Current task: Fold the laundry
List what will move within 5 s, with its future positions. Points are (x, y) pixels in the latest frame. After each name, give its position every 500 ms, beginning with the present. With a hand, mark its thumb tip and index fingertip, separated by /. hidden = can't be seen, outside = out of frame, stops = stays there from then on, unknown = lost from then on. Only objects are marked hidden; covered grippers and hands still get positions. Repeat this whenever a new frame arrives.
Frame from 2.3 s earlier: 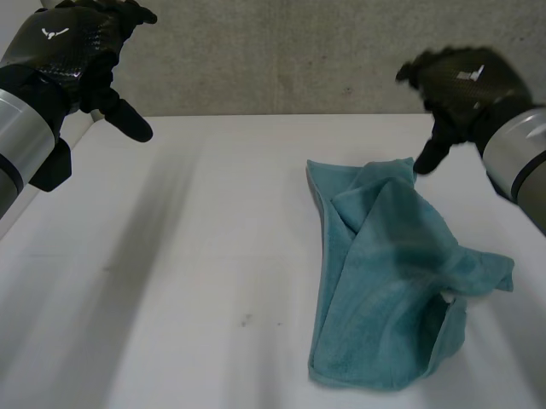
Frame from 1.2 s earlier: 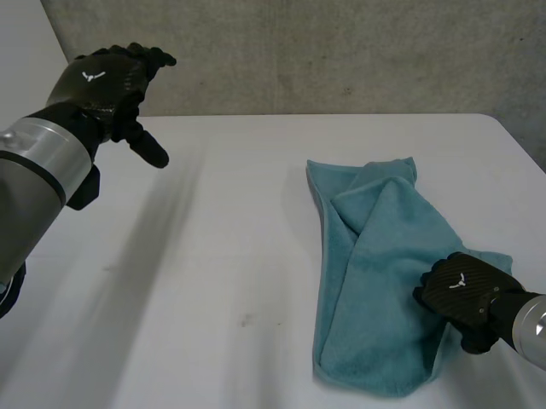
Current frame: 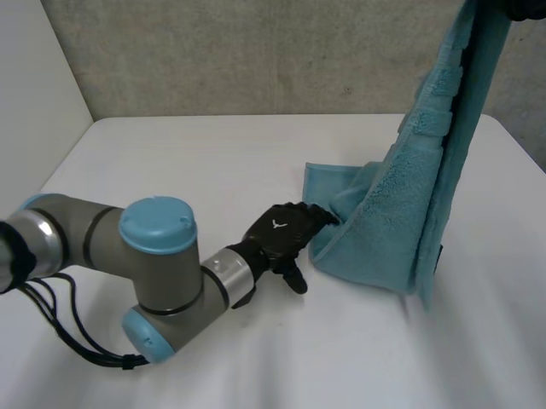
teal towel: (414, 170) (344, 197) (299, 224) (289, 251) (284, 262) (284, 262) (284, 262) (280, 239) (264, 225) (261, 171) (263, 167)
left hand: (302, 289)/(336, 222) (230, 175)/(248, 130) (181, 132)/(192, 92) (166, 194)/(184, 135) (159, 234)/(173, 191) (153, 234)/(161, 211) (146, 228)/(154, 207) (115, 178)/(119, 156) (86, 175)/(93, 157) (82, 152)/(87, 133) (95, 183)/(97, 160)
right hand: (510, 14)/(508, 0) (472, 100)/(468, 83) (447, 165)/(442, 146) (444, 198)/(438, 180) (439, 218)/(433, 200) (428, 245)/(413, 206) (416, 259)/(399, 223) (444, 180)/(432, 156) (453, 181)/(431, 158) (442, 161)/(428, 138) (438, 186)/(429, 163)

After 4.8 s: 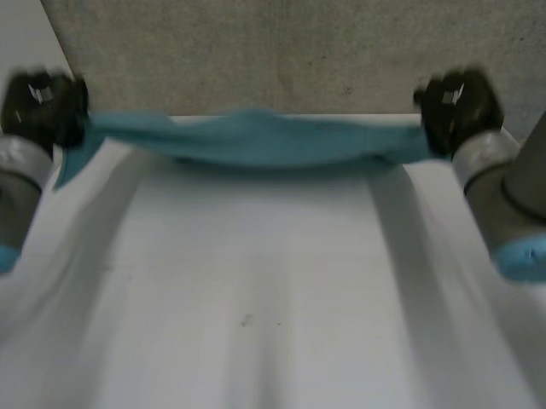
teal towel: (258, 141) (269, 199) (273, 200) (270, 181) (267, 161) (266, 32) (281, 170) (298, 241) (295, 196) (284, 56) (297, 119)
left hand: (80, 139)/(84, 119) (113, 240)/(113, 213) (102, 243)/(102, 223) (84, 179)/(86, 157) (66, 113)/(70, 89) outside (91, 247)/(100, 220) (86, 259)/(103, 226) (133, 186)/(143, 165) outside (121, 168)/(125, 142)
right hand: (436, 150)/(426, 127) (440, 231)/(433, 208) (459, 227)/(455, 207) (463, 171)/(457, 148) (467, 112)/(459, 87) outside (489, 256)/(461, 224) (529, 271)/(492, 235) (458, 201)/(449, 180) outside (478, 162)/(469, 132)

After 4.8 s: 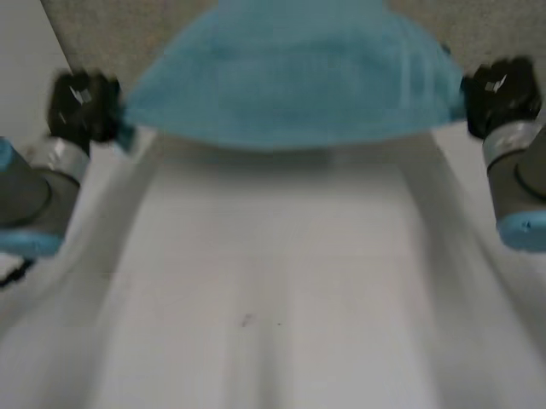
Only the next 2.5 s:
teal towel: (295, 78) (301, 193) (304, 187) (299, 192) (294, 198) (290, 202)
left hand: (115, 132)/(118, 107) (131, 231)/(139, 203) (112, 235)/(119, 210) (118, 210)/(126, 185) (125, 184)/(133, 159) (131, 164)/(139, 139)
right hand: (474, 128)/(467, 96) (485, 222)/(473, 194) (510, 221)/(501, 195) (491, 202)/(483, 177) (472, 183)/(465, 158) (457, 168)/(450, 143)

